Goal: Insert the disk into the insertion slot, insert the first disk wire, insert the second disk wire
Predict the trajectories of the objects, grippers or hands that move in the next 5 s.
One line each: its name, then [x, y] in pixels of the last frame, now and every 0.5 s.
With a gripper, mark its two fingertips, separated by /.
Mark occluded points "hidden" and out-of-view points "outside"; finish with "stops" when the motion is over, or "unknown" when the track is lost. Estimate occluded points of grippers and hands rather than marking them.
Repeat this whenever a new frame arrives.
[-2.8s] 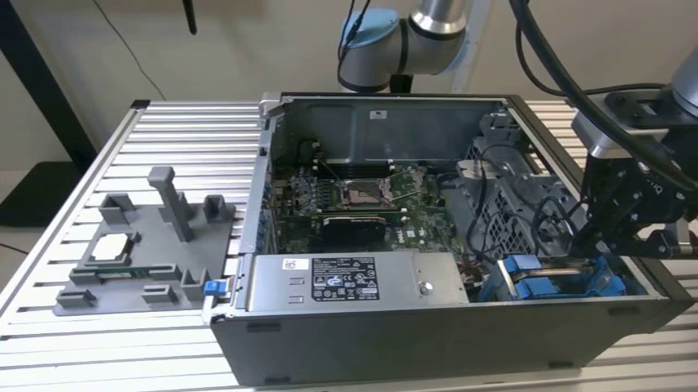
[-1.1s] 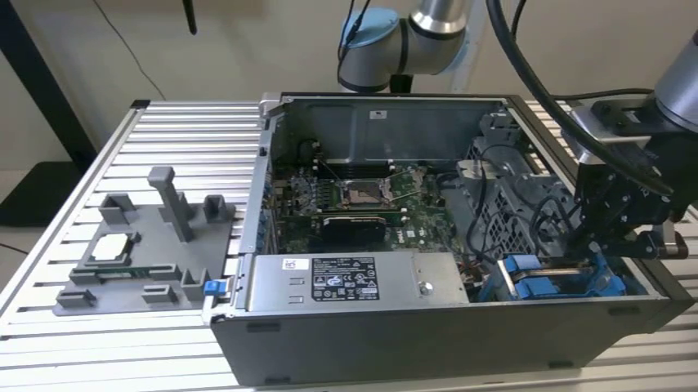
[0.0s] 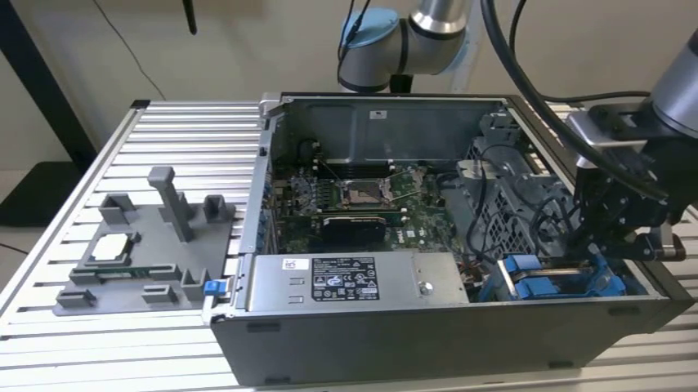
gripper: [579, 250]/[579, 250] [578, 252]/[578, 252] [565, 223]/[597, 280] [567, 213]/[605, 279] [575, 202]/[615, 268] [585, 187]/[629, 254] [591, 179]/[636, 246] [591, 179]/[636, 246] [593, 179]/[639, 246] [598, 177]/[645, 243] [601, 174]/[648, 239]

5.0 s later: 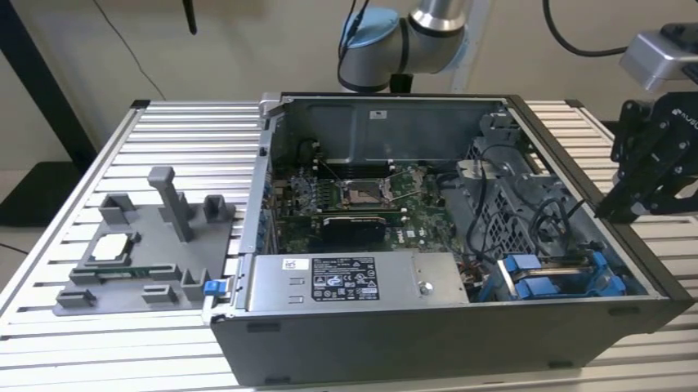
gripper: [601, 174]/[648, 239] [598, 170]/[643, 233] [596, 169]/[640, 231] [596, 170]/[640, 232] [595, 172]/[638, 233] [594, 172]/[637, 234] [591, 174]/[634, 236] [599, 213]/[599, 213] [597, 215]/[597, 215] [595, 214]/[595, 214] [593, 210]/[593, 210]

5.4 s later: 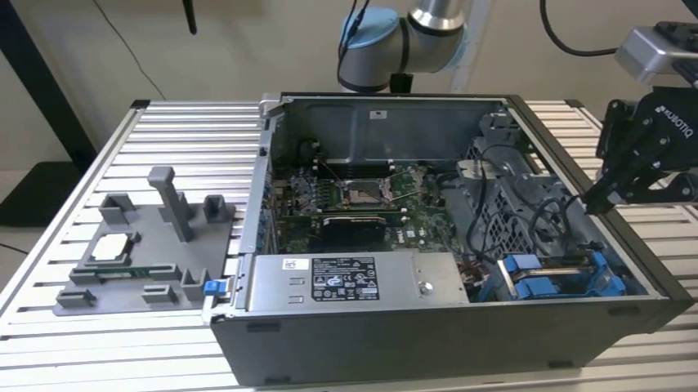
black disk cable: [549, 215] [545, 211] [542, 209] [538, 212] [535, 218] [534, 220] [533, 220] [533, 221] [534, 222] stops
gripper: [593, 205]/[593, 205] [592, 196]/[592, 196] [588, 191]/[588, 191] [575, 192]/[575, 192] [556, 193]/[556, 193] [540, 196]/[540, 196] [539, 196]/[539, 196] [539, 196]/[539, 196] [540, 201]/[540, 201] [540, 206]/[540, 206] [540, 211]/[540, 211]

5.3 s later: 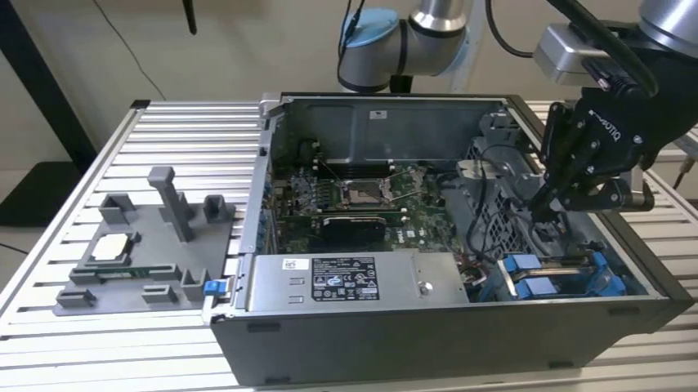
gripper: [540, 212]/[540, 212] [540, 213]/[540, 213] [541, 217]/[541, 217] [543, 221]/[543, 221] [545, 226]/[545, 226] [547, 230]/[547, 230] [547, 233]/[547, 233] [548, 235]/[548, 235] stops

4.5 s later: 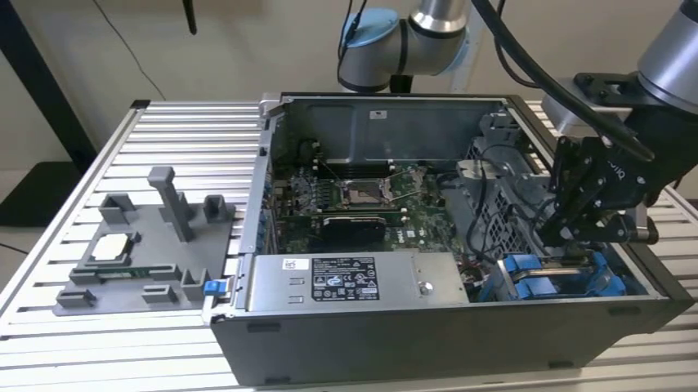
gripper: [551, 238]/[551, 238] [552, 238]/[552, 238] [554, 241]/[554, 241] [557, 245]/[557, 245] stops

